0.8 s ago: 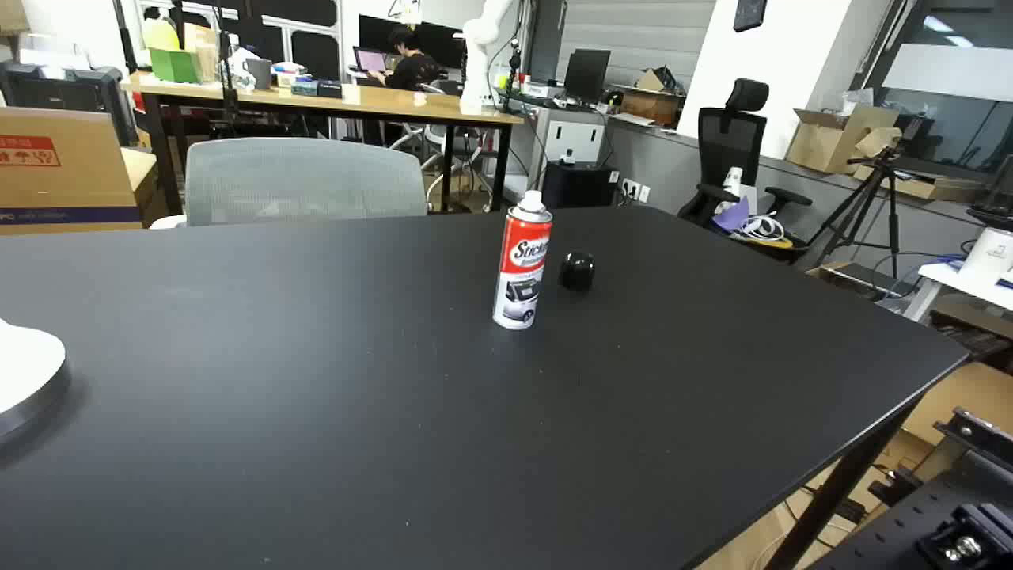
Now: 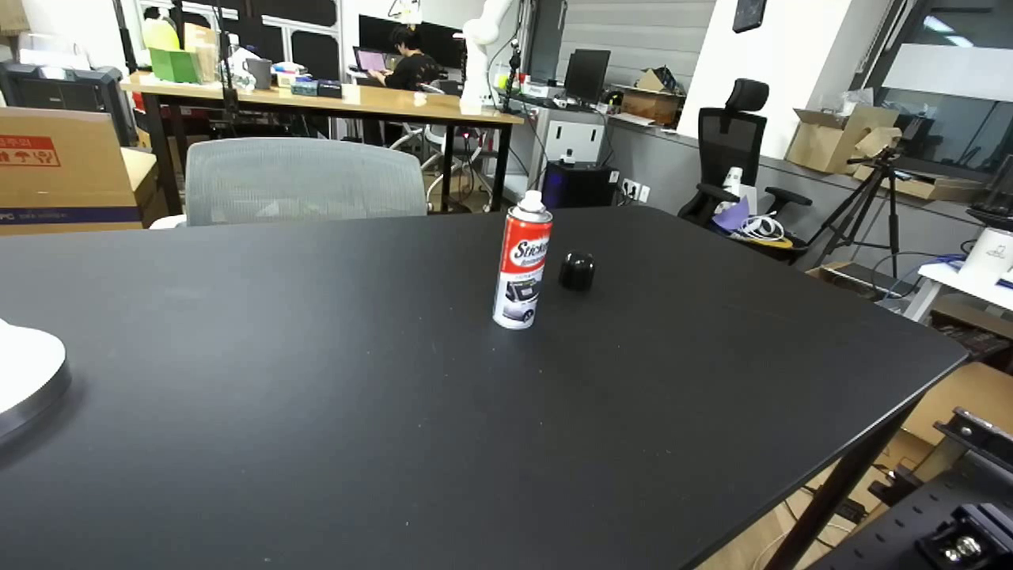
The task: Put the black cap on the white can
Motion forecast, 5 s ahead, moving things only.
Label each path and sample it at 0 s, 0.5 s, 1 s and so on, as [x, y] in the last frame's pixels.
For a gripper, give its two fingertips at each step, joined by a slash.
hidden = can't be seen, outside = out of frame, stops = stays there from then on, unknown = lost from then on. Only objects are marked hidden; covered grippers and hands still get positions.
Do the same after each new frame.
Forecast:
gripper: [743, 27]/outside [733, 34]/outside [699, 83]/[649, 79] [674, 125]/[626, 126] [656, 140]/[609, 143] [648, 196]/[603, 201] [622, 223]/[579, 230] [616, 230]/[573, 237] [611, 248]/[569, 256] [599, 258]/[565, 265] [588, 258]/[563, 264]

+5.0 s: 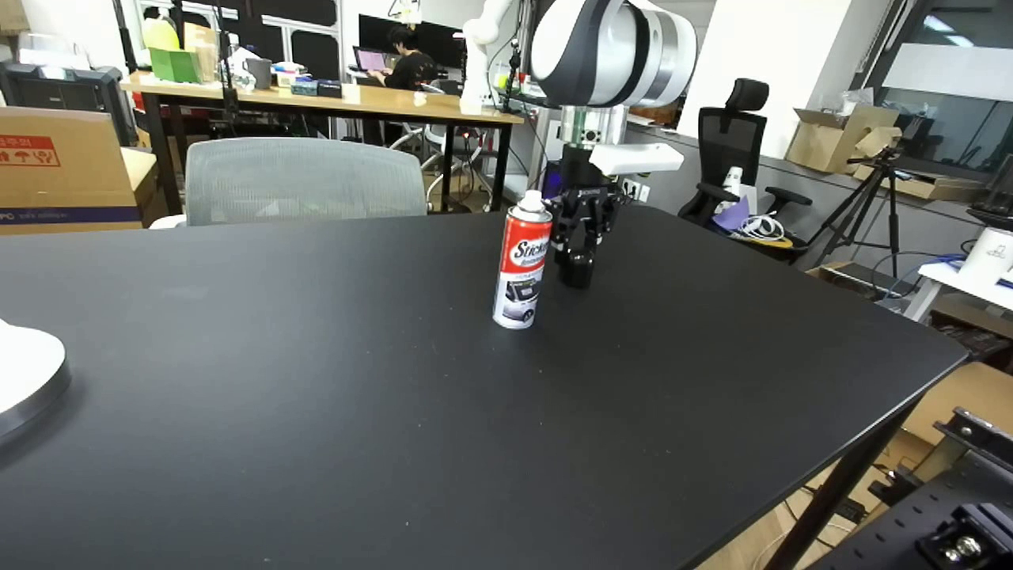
black cap: [576, 271] [575, 215] [573, 160] [562, 162] [548, 164] [531, 161] [534, 153] [548, 164] [544, 169] [542, 177] [542, 187]
gripper: [588, 258]/[563, 264] [582, 210]/[559, 219] [580, 147]/[554, 156] [582, 133]/[555, 141] [553, 157]/[528, 165] [532, 148]/[508, 158] [539, 138]/[514, 147] [552, 150]/[527, 159] [548, 156]/[524, 166] [547, 163]/[525, 173] [545, 179]/[525, 188]

